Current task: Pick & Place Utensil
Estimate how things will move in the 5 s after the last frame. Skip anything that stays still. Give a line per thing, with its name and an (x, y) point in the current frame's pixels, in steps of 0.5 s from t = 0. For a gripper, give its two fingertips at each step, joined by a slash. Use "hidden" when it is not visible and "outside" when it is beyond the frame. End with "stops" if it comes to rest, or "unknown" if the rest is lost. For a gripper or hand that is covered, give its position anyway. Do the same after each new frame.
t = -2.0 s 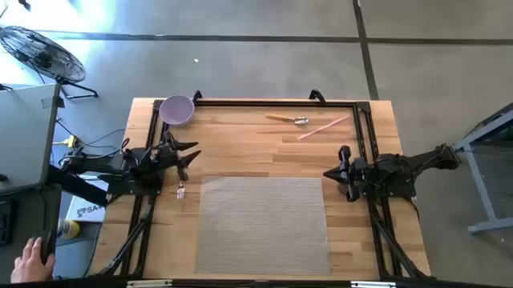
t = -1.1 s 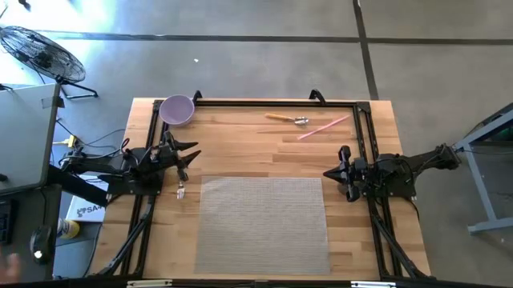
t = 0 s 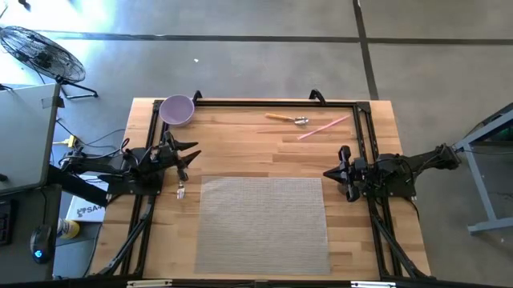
purple bowl: (176, 110) (176, 110) (176, 110) (176, 110) (176, 110) (176, 110) (176, 110) hidden hidden (225, 159) (244, 191)
robot's left gripper: (199, 145)/(202, 152) (196, 144)/(198, 151) (202, 139)/(204, 145) (195, 118)/(201, 122) (189, 113)/(197, 115) (186, 113)/(196, 116) (188, 115)/(195, 117) (194, 115)/(195, 115) (216, 131)/(216, 131) (234, 171)/(234, 171) (252, 207)/(252, 207)

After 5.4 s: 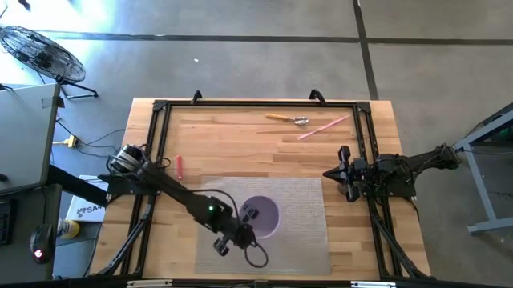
pink-handled fork: (180, 177) (180, 177) (180, 177) (180, 177) (180, 177) (180, 177) (182, 177) (183, 178) (191, 179) (196, 179) (196, 175)
robot's left gripper: (250, 233)/(250, 233) (251, 239)/(250, 240) (255, 241)/(252, 245) (254, 221)/(248, 230) (224, 169)/(226, 178) (182, 173)/(189, 179) (178, 174)/(185, 179) (182, 176)/(188, 181) (193, 176)/(199, 181) stops

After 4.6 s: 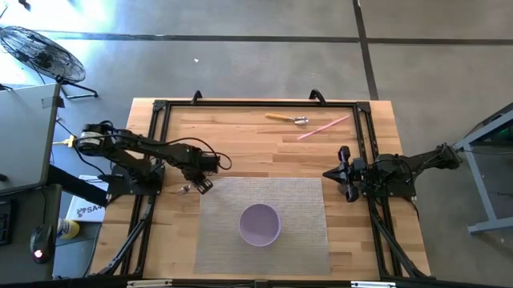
pink-handled fork: (196, 179) (197, 174) (208, 164) (241, 177) (263, 208) (270, 218) (272, 220) stops
robot's left gripper: (195, 179)/(197, 181) (195, 177)/(197, 178) (204, 164)/(205, 165) (244, 176)/(244, 178) (269, 208)/(269, 210) (274, 218)/(274, 220) (273, 217)/(273, 222) (271, 218)/(270, 224) (272, 184)/(272, 190) (280, 141)/(281, 146) (270, 113)/(272, 117)

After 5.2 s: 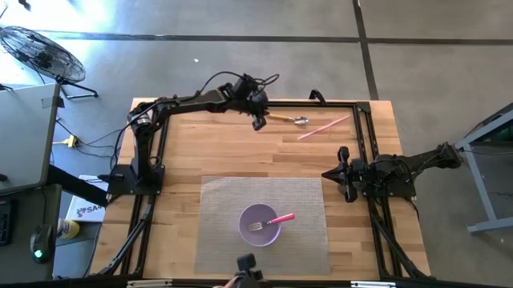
orange-handled spoon: (287, 118) (287, 118) (287, 118) (287, 118) (287, 118) (287, 119) (287, 120) (286, 122) (283, 127) (272, 144) (262, 161)
robot's left gripper: (268, 109)/(269, 113) (266, 107)/(268, 111) (256, 122)/(258, 126) (265, 116)/(266, 120) (265, 111)/(267, 115) (264, 108)/(266, 112) (260, 120)/(262, 123) (253, 127)/(254, 131) (246, 133)/(248, 137) (234, 123)/(236, 127) (226, 117)/(228, 121)
robot's right gripper: (322, 175)/(322, 175) (324, 170)/(324, 170) (326, 149)/(326, 149) (303, 129)/(303, 129) (286, 120)/(289, 115) (280, 120)/(283, 114) (284, 124)/(286, 120) (285, 127)/(286, 125) (280, 133)/(281, 131) (271, 138)/(272, 136) (255, 152)/(256, 150)

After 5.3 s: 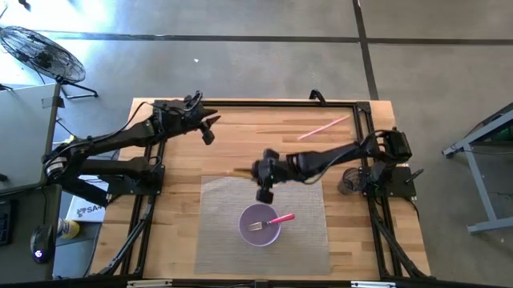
orange-handled spoon: (256, 171) (247, 198) (244, 218) (248, 227) stops
dark translucent cup: (350, 181) (350, 181) (350, 181) (350, 181) (350, 181) (350, 181) (350, 181) (350, 181) (350, 182) (346, 183) (335, 186)
robot's left gripper: (218, 111)/(220, 115) (219, 116)/(221, 120) (218, 119)/(220, 124) (218, 120)/(220, 124) (218, 121)/(219, 125) (216, 124)/(218, 129) stops
robot's right gripper: (252, 180)/(252, 178) (244, 209)/(244, 207) (246, 219)/(246, 216) (248, 223)/(248, 218) (284, 174)/(286, 170) (315, 174)/(321, 165) (326, 183)/(336, 167) (333, 187)/(341, 170) (350, 195)/(359, 178) (352, 195)/(361, 179) (330, 191)/(340, 177)

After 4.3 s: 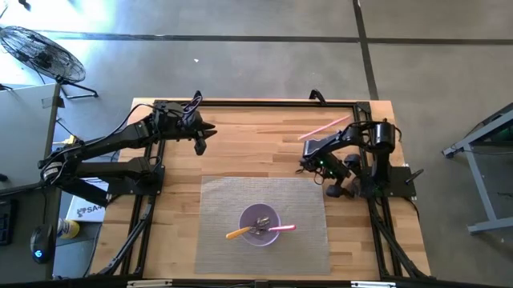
dark translucent cup: (350, 182) (340, 185) (329, 187) (323, 192) (319, 191) stops
robot's right gripper: (354, 196)/(362, 180) (343, 193)/(352, 178) (315, 188)/(327, 174) (316, 199)/(328, 186) (312, 200)/(324, 186) (296, 184)/(307, 169) (298, 169)/(309, 153) (313, 149)/(329, 138) (319, 119)/(334, 121) (326, 118)/(337, 122) (324, 123)/(332, 125)

